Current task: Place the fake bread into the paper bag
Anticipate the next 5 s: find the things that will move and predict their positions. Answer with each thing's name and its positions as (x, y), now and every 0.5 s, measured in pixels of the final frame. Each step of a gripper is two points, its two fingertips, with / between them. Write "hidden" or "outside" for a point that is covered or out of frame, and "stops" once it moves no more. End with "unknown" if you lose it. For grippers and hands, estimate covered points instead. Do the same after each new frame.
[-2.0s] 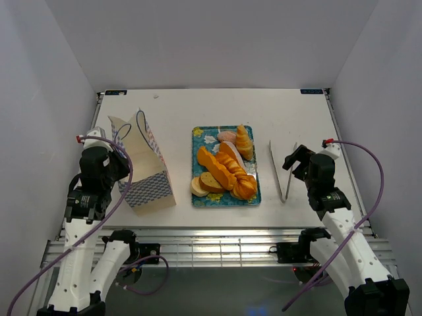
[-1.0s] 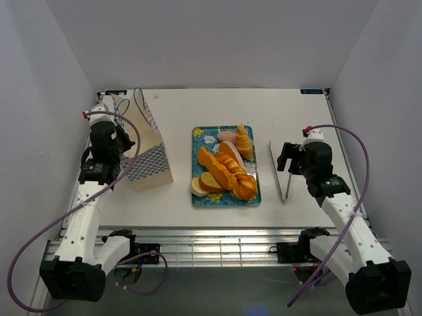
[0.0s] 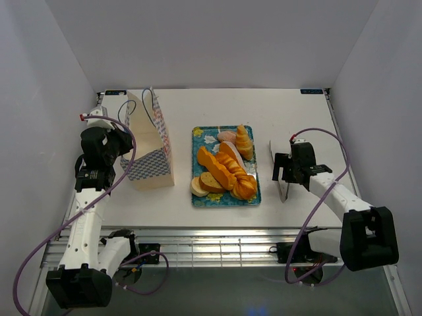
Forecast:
metal tongs: (283, 171) (283, 171) (283, 171) (282, 171) (279, 169) (284, 168) (288, 157) (278, 145) (261, 146) (258, 148) (265, 142)
cone-shaped croissant: (244, 143) (244, 143) (244, 143) (244, 143) (244, 143) (244, 143) (244, 143) (244, 143) (244, 143) (245, 143) (251, 134)
robot's left gripper: (131, 134)/(131, 134) (127, 136)/(136, 133) (123, 138)/(143, 131) (124, 139)/(144, 132) (124, 139)/(144, 133) (124, 140)/(144, 133) (124, 140)/(144, 134) (123, 140)/(143, 134) stops
robot's right gripper: (275, 176)/(294, 177) (272, 175)/(291, 178) (272, 173)/(292, 177) (274, 175)/(292, 178) (272, 173)/(287, 175) (277, 169)/(291, 170) (284, 160)/(299, 161) (271, 150)/(286, 148) (255, 150)/(269, 147) (253, 152)/(260, 150) (262, 146)/(268, 145)

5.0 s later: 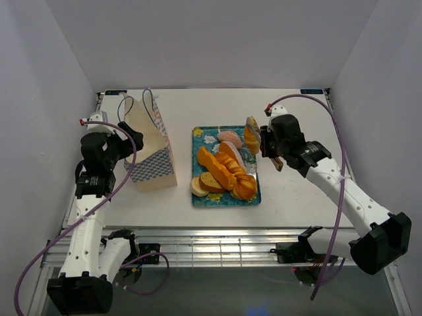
metal tongs: (265, 144) (264, 117) (231, 111) (184, 120) (171, 127) (169, 127) (193, 140) (223, 157) (249, 178) (260, 190) (257, 193)
cone-shaped croissant: (252, 136) (242, 102) (199, 98) (148, 111) (138, 121) hidden hidden hidden hidden hidden hidden
robot's left gripper: (121, 141)/(141, 134) (114, 141)/(134, 132) (106, 141)/(127, 132) (94, 144)/(115, 131) (90, 147)/(110, 133) (90, 147)/(110, 133) (94, 147)/(114, 133) (97, 146)/(117, 133) (101, 145)/(121, 133) stops
robot's right gripper: (261, 147)/(267, 146) (261, 122)/(267, 120) (228, 119)/(232, 116) (184, 129)/(187, 124) (170, 136)/(175, 130) (168, 137)/(177, 128) (176, 139)/(185, 130) (221, 166)/(230, 158) (245, 184)/(256, 178) (255, 195)/(266, 191) (252, 200)/(261, 196)

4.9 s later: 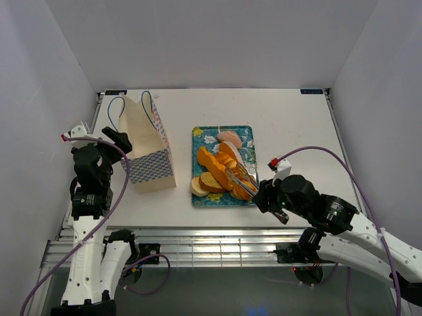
metal tongs: (257, 192) (255, 196) (253, 198) (252, 181) (249, 159) (232, 140) (212, 140) (205, 145) (201, 147) (197, 145) (202, 144)
long wavy orange bread: (216, 168) (215, 168) (215, 168) (213, 148) (204, 122) (172, 102) (148, 109) (145, 120) (144, 126) (142, 145) (141, 156)
robot's left gripper: (104, 144)/(124, 133) (104, 144)/(124, 133) (104, 144)/(124, 133) (104, 144)/(124, 133) (102, 144)/(123, 133) (97, 147)/(117, 134) (88, 153)/(107, 137) (89, 153)/(107, 137) (90, 153)/(109, 137) stops
robot's right gripper: (252, 199)/(262, 195) (250, 202)/(259, 197) (249, 201)/(256, 198) (247, 187)/(252, 184) (247, 165)/(253, 162) (231, 146)/(236, 142) (210, 149)/(213, 144) (204, 154)/(208, 150) (201, 155)/(205, 150) (196, 154)/(203, 146) (195, 152)/(202, 143)

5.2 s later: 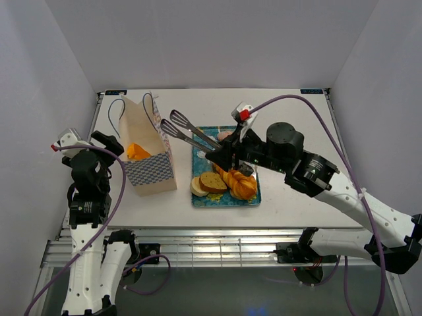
metal tongs: (206, 144) (231, 172) (253, 184) (258, 184) (257, 189) (251, 179) (250, 166) (217, 151) (183, 135) (161, 124) (154, 131)
braided golden loaf: (235, 176) (235, 176) (235, 176) (235, 176) (233, 176) (226, 163) (218, 146) (176, 135) (138, 118) (118, 105) (116, 113)
robot's left gripper: (93, 151)/(112, 136) (98, 147)/(117, 134) (103, 146)/(123, 134) (105, 146)/(124, 134) (105, 146)/(124, 134) (104, 145)/(123, 134) (104, 145)/(123, 134) (106, 143)/(115, 137) (107, 143)/(117, 137) (115, 141)/(126, 136) (121, 140)/(124, 138)
robot's right gripper: (206, 154)/(213, 146) (234, 182)/(243, 175) (249, 190)/(260, 184) (254, 191)/(266, 184) (253, 194)/(262, 190) (250, 179)/(256, 176) (253, 169)/(259, 165) (217, 158)/(221, 153) (182, 142)/(185, 137) (162, 131)/(166, 126) (155, 138)/(159, 134)

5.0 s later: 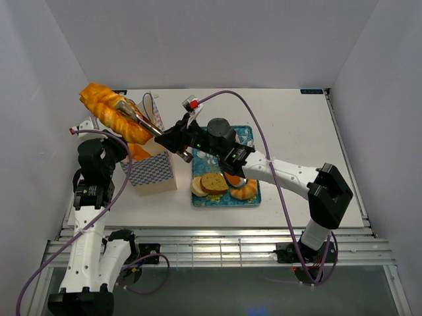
metal tongs: (154, 131) (156, 130) (157, 131) (159, 132) (164, 125) (174, 120) (215, 146) (250, 174) (263, 190) (272, 200) (272, 202)
braided golden loaf: (116, 113) (120, 112) (122, 118) (128, 124) (141, 135) (144, 141) stops
robot's right gripper: (155, 137)/(159, 134) (156, 137)/(161, 133) (158, 139)/(164, 134) (159, 140)/(166, 134) (162, 135)/(170, 128) (174, 131)/(182, 122) (216, 156)/(224, 148) (245, 181)/(256, 175) (257, 195)/(268, 193) (267, 204)/(276, 205) (267, 202)/(275, 204)

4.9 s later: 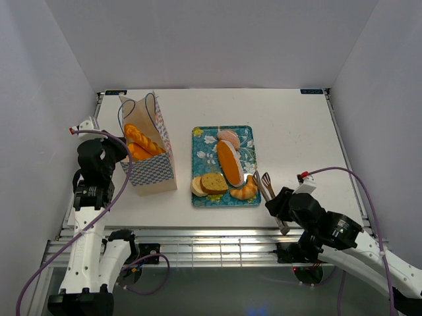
metal tongs: (272, 201) (269, 203) (268, 205) (268, 207) (267, 204) (273, 185) (267, 173) (266, 161) (245, 147) (203, 138) (181, 139)
curved crescent croissant: (245, 190) (245, 190) (245, 190) (245, 189) (246, 187) (251, 165) (243, 151) (238, 136) (215, 124) (167, 123) (146, 132)
oval orange and white bread: (230, 163) (230, 163) (230, 163) (230, 163) (230, 163) (232, 157) (226, 152) (241, 162) stops
robot's right gripper: (266, 204)/(275, 206) (264, 205)/(273, 206) (263, 207)/(272, 208) (264, 211)/(271, 211) (263, 207)/(268, 208) (270, 188)/(274, 187) (263, 173)/(267, 173) (265, 163)/(268, 162) (248, 155)/(251, 153) (202, 143)/(205, 141) (181, 149)/(184, 145)

